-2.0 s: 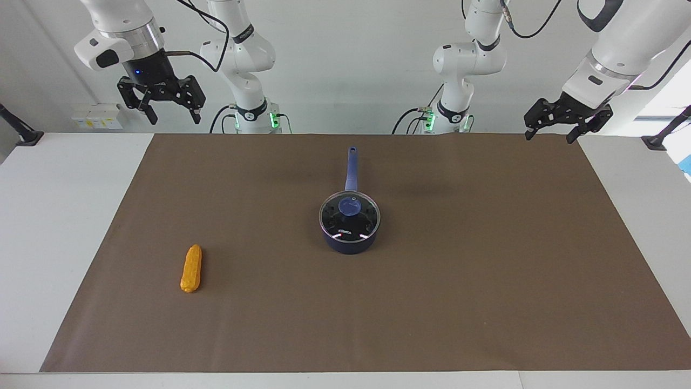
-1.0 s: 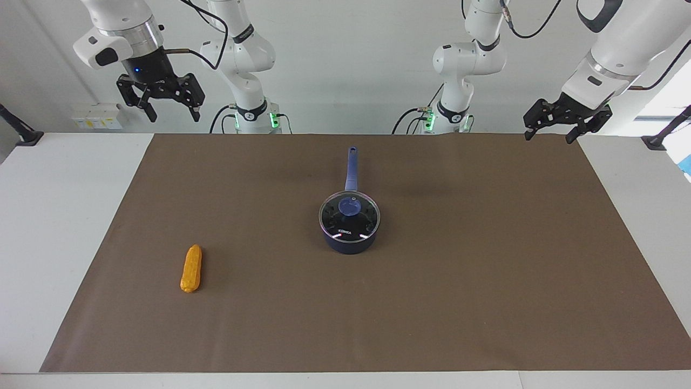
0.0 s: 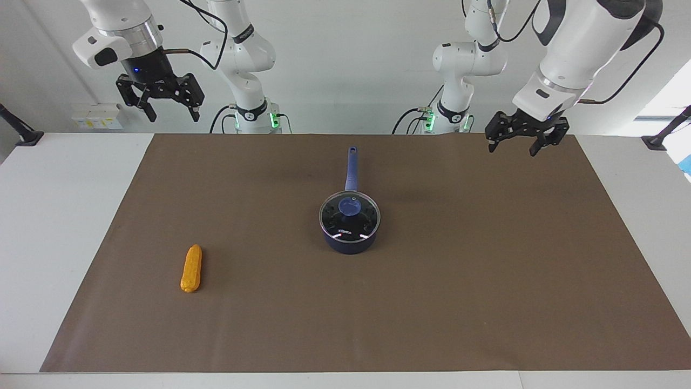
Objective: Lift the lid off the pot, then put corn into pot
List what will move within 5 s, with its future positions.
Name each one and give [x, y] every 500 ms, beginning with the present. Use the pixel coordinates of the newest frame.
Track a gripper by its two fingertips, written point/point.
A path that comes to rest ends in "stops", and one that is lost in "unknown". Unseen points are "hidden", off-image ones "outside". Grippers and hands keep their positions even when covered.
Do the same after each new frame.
robot's left gripper: [494, 150]/[532, 153] [456, 164]/[493, 167] [419, 180]/[455, 184] [382, 194]/[416, 198] [365, 200]/[398, 202] [358, 198]/[391, 200] [355, 197]/[388, 200] [344, 201]/[376, 204] [333, 205]/[364, 207] [334, 208]/[365, 209] [342, 211]/[363, 212]
robot's right gripper: [155, 119]/[195, 119] [154, 119]/[194, 119] [155, 119]/[195, 119] [158, 158]/[195, 159] [167, 209]/[202, 210] [172, 247]/[206, 248] [174, 267]/[207, 268] [176, 275]/[209, 276] [175, 276]/[207, 277] [178, 279]/[204, 279] [183, 282]/[197, 282]

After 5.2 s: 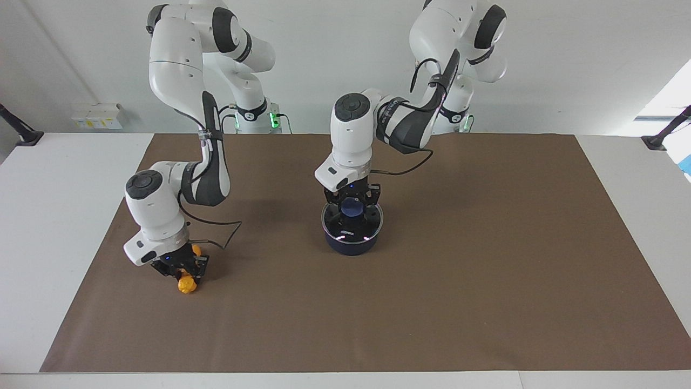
yellow corn cob: [190, 269] [183, 260] [178, 217] [182, 185] [218, 188] [268, 201] [308, 196] [343, 202] [354, 211] [354, 218] [351, 224]
glass lid with blue knob: [352, 217] [361, 209] [413, 214] [469, 218] [509, 212] [527, 202] [530, 201] [522, 212] stops
robot's left gripper: [341, 211]/[363, 212] [350, 201]/[373, 201] [401, 206]/[424, 204] [463, 213]/[487, 211] [509, 207]/[532, 206] [521, 195]/[543, 193] [527, 198]/[546, 196] [517, 209]/[535, 207] [515, 209]/[542, 206] [517, 205]/[546, 204] [489, 203]/[520, 203]
robot's right gripper: [182, 282]/[196, 282] [175, 272]/[190, 272] [169, 227]/[186, 226] [172, 189]/[188, 188] [202, 186]/[218, 184] [259, 212]/[274, 209] [305, 201]/[319, 199] [336, 207]/[350, 205] [350, 216]/[363, 214] [349, 223]/[362, 221] [344, 230]/[357, 228]

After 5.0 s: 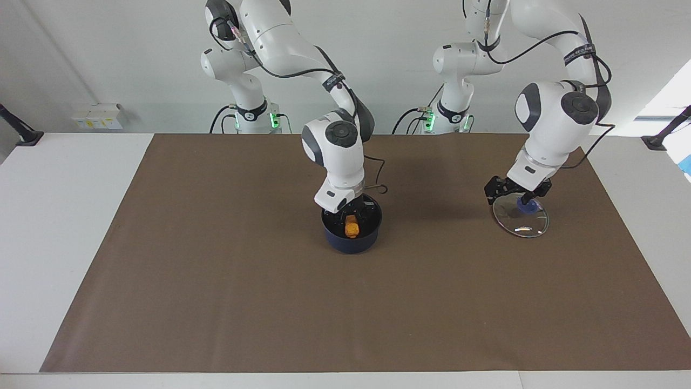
robot's left gripper: [492, 203]/[523, 203] [488, 194]/[521, 195] [501, 172]/[537, 175] [513, 157]/[550, 158] [514, 156]/[551, 157] [518, 150]/[555, 152] stops
robot's right gripper: [345, 229]/[358, 228] [346, 232]/[359, 230] [347, 233]/[360, 231] [340, 232]/[368, 229] [315, 211]/[348, 208] [262, 179]/[299, 178] [218, 145]/[255, 144] [182, 137]/[219, 137] [166, 128]/[205, 128] [150, 124]/[192, 124] [153, 123]/[194, 122]

